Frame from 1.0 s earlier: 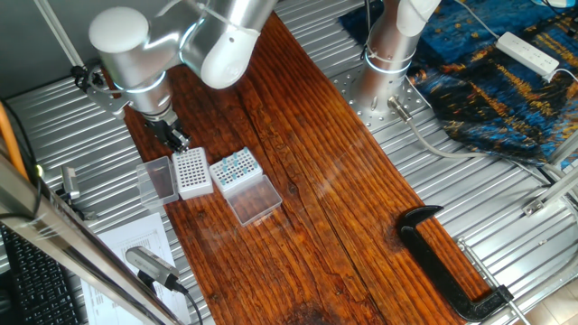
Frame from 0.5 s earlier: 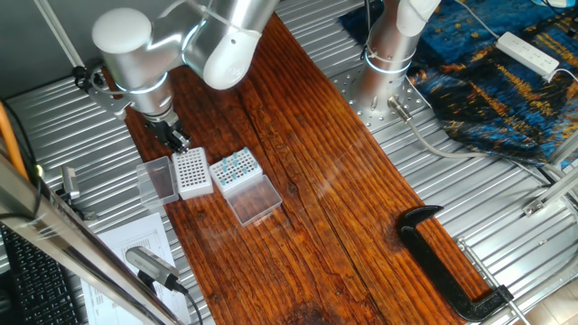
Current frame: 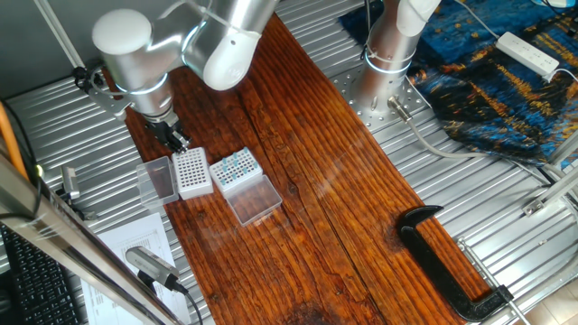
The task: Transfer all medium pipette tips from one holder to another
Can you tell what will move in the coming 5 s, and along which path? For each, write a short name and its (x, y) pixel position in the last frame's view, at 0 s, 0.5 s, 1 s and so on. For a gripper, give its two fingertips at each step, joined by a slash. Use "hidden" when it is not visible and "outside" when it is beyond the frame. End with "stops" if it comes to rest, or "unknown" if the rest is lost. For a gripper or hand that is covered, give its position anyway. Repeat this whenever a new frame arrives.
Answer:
clear pipette tip: (181, 155) (179, 154) (180, 152) (189, 155) (199, 159) (209, 160) (214, 162) (216, 166) stops
gripper: (178, 153)/(173, 149) (175, 151)/(173, 150) (174, 143)/(172, 142) (179, 137)/(177, 136) (194, 154)/(193, 152) (202, 154)/(201, 153) (207, 155)/(206, 154) (210, 157)/(208, 156) (210, 157)/(209, 156) (211, 159)/(207, 155) (206, 153)/(201, 148)

